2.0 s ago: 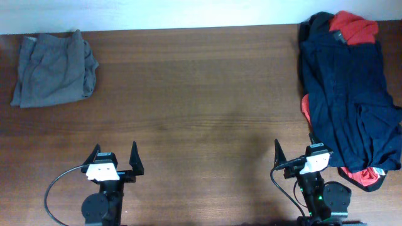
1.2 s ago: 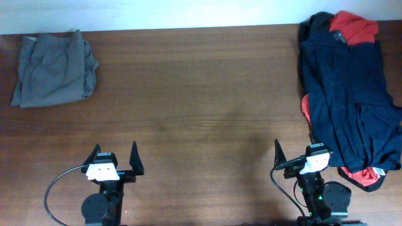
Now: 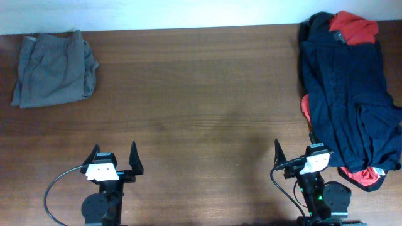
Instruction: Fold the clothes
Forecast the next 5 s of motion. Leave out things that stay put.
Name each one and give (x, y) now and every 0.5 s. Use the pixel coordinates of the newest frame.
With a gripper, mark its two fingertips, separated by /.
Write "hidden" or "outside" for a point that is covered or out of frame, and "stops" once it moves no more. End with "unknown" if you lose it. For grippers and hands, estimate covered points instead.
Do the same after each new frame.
navy blue shorts: (349, 102) (349, 102) (349, 102) (349, 102) (349, 102) (349, 102) (349, 102) (320, 105) (272, 109) (232, 112) (223, 114)
robot's left gripper: (99, 145)/(133, 142) (96, 146)/(130, 142) (96, 135)/(131, 133) (94, 93)/(130, 92) (118, 84)/(147, 83) (122, 87)/(149, 86) (121, 87)/(149, 86) (111, 74)/(140, 73) (73, 77)/(104, 70) (57, 81)/(89, 72) (79, 73)/(109, 70)
robot's right gripper: (277, 140)/(309, 133) (277, 137)/(310, 129) (291, 120)/(329, 112) (298, 50)/(338, 44) (303, 32)/(335, 30) (311, 60)/(336, 59) (327, 64)/(327, 64) (323, 21)/(323, 21) (219, 28)/(220, 28) (163, 69)/(175, 55) (201, 43)/(227, 29)

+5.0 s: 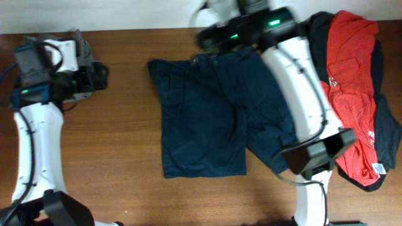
navy blue shorts: (223, 114) (223, 114) (223, 114) (223, 114) (223, 114) (222, 115) (209, 122) (209, 122) (209, 122) (209, 122) (201, 120)
robot's left gripper: (79, 73)/(109, 70) (134, 81)/(158, 84) (147, 114)/(168, 115) (151, 141)/(174, 143) (164, 144)/(164, 144) (159, 150)/(159, 150) (131, 160)/(139, 155) (115, 136)/(135, 126) (111, 82)/(134, 77) (128, 73)/(152, 74) (154, 67)/(161, 68)
robot's right gripper: (201, 43)/(227, 29) (237, 41)/(264, 34) (236, 38)/(264, 30) (236, 37)/(265, 28) (236, 37)/(265, 28) (239, 37)/(268, 29) (239, 37)/(268, 29) (244, 47)/(261, 43) (209, 63)/(223, 58) (239, 58)/(255, 56) (243, 57)/(259, 56)

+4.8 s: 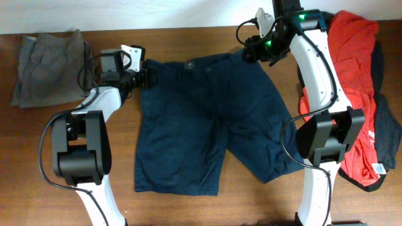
navy blue shorts: (209, 122) (189, 116) (174, 110) (174, 110) (176, 106) (185, 98) (199, 95) stops
robot's left gripper: (142, 67)/(157, 69) (148, 64)/(148, 64) (99, 40)/(123, 36) (103, 36)/(129, 33) (93, 41)/(123, 40) (94, 43)/(124, 42) (97, 43)/(127, 43) (97, 47)/(127, 46) (96, 47)/(126, 46) (96, 47)/(126, 46) (93, 52)/(124, 50)
robot's right gripper: (243, 57)/(259, 56) (244, 58)/(259, 57) (243, 58)/(259, 56) (238, 83)/(256, 79) (238, 100)/(239, 100) (252, 57)/(252, 57) (264, 60)/(288, 61) (264, 93)/(280, 98) (268, 106)/(277, 109) (273, 113)/(273, 113) (256, 129)/(256, 129)

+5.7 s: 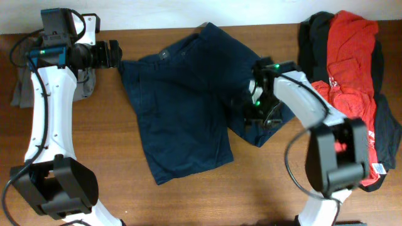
navy blue shorts: (197, 101) (197, 101) (197, 102) (198, 110) (199, 112) (200, 112) (201, 112) (205, 103) (209, 97) (208, 98) (200, 103)
robot's left gripper: (90, 54)/(121, 52) (90, 56)/(121, 53) (90, 57)/(122, 54) (91, 58)/(122, 56) (90, 59)/(121, 56) (90, 59)/(121, 56) (90, 59)/(121, 56) (104, 70)/(132, 68) (109, 64)/(135, 65) (126, 72)/(142, 73) (114, 108)/(114, 108)
robot's right gripper: (245, 126)/(261, 126) (242, 113)/(257, 110) (248, 117)/(252, 116) (241, 138)/(242, 138) (227, 126)/(243, 120) (254, 101)/(254, 101) (250, 107)/(251, 107) (256, 74)/(256, 74) (249, 62)/(269, 60) (245, 55)/(266, 53) (244, 62)/(265, 60)

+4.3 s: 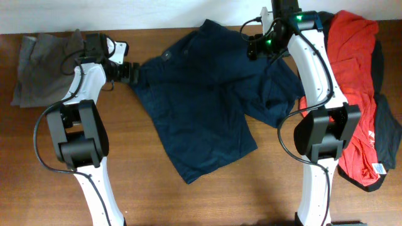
navy blue shorts: (209, 97) (208, 99) (187, 109) (175, 114) (175, 114) (175, 114) (178, 114) (193, 112) (202, 110) stops
robot's left gripper: (116, 69)/(141, 71) (132, 87)/(133, 87) (91, 130)/(105, 123) (69, 100)/(100, 87) (55, 82)/(89, 71) (58, 81)/(92, 70) (63, 83)/(96, 73) (81, 83)/(113, 75) (86, 92)/(119, 86) (88, 120)/(121, 110) (104, 133)/(133, 127)
robot's right gripper: (248, 54)/(269, 52) (245, 60)/(266, 58) (242, 62)/(262, 61) (240, 71)/(261, 71) (234, 105)/(256, 101) (228, 137)/(242, 131) (236, 133)/(237, 133) (259, 111)/(269, 110) (269, 89)/(287, 89) (262, 131)/(290, 130) (251, 175)/(274, 178)

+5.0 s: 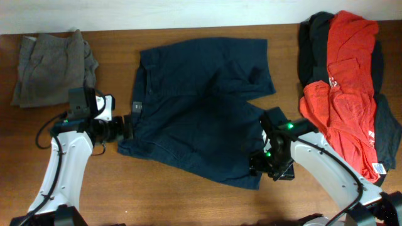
navy blue shorts: (202, 110) (202, 110) (202, 110) (202, 109) (202, 107) (198, 107) (197, 101) (192, 92) (186, 88) stops
robot's left gripper: (104, 133)/(133, 127) (115, 142)/(142, 139) (121, 147)/(140, 144) (135, 145)/(135, 145) (126, 132)/(127, 132) (122, 136)/(122, 136) (122, 119)/(122, 119) (118, 88)/(119, 88) (97, 73)/(126, 68) (102, 75)/(133, 72) (120, 90)/(147, 90)
robot's right gripper: (251, 175)/(274, 178) (248, 174)/(266, 177) (250, 182)/(260, 183) (253, 180)/(253, 180) (270, 161)/(270, 161) (291, 157)/(291, 157) (282, 98)/(282, 98) (258, 67)/(259, 67) (243, 62)/(268, 59) (243, 66)/(268, 62) (246, 80)/(266, 78)

